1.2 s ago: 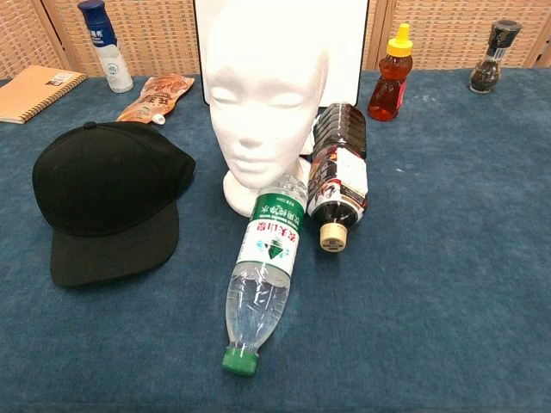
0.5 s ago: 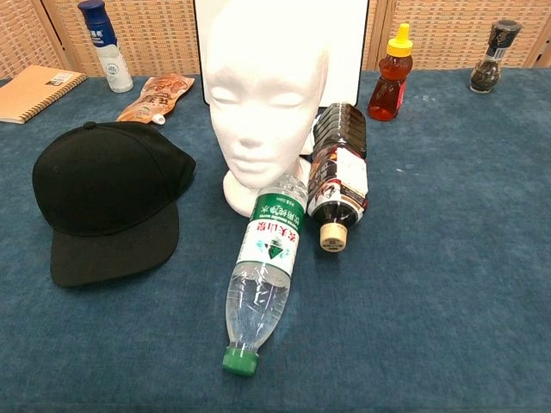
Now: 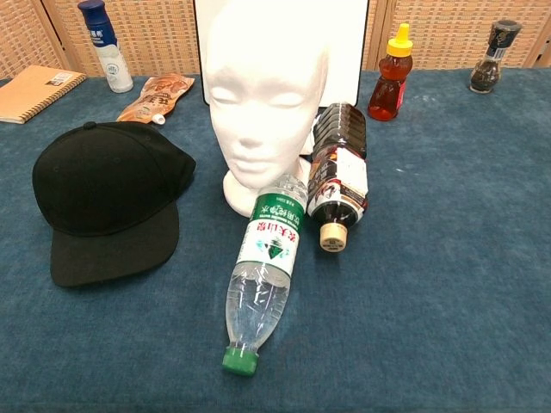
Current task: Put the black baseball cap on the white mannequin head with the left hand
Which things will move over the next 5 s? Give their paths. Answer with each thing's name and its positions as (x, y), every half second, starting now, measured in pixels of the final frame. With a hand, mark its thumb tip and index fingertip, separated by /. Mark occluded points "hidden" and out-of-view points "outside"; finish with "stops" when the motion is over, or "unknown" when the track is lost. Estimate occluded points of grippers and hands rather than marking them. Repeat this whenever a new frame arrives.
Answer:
black baseball cap: (112, 200) (112, 200) (112, 200) (112, 200) (112, 200) (114, 191) (122, 166) (129, 145) (128, 135) (116, 121) (103, 80)
left robot hand: outside outside (52, 286)/(48, 262) (89, 288)/(86, 266) (100, 288)/(95, 269) (105, 276)/(99, 255) (118, 230)/(111, 209) (125, 188)/(121, 170) (115, 173)/(116, 157) (90, 129)/(87, 111) (65, 51)/(60, 39)

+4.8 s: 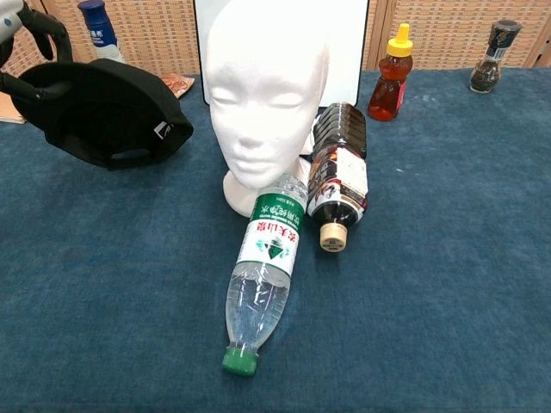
black baseball cap: (105, 111) (99, 34) (168, 0) (250, 0) (293, 0) (280, 0) (258, 2) (245, 21) (250, 29) (244, 32) (242, 38)
left robot hand: (71, 85)/(65, 65) (57, 0)/(52, 0) outside outside outside outside (201, 2)/(194, 0) (168, 38)/(158, 19) (175, 55)/(164, 31) (168, 29)/(155, 0) (131, 59)/(141, 0)

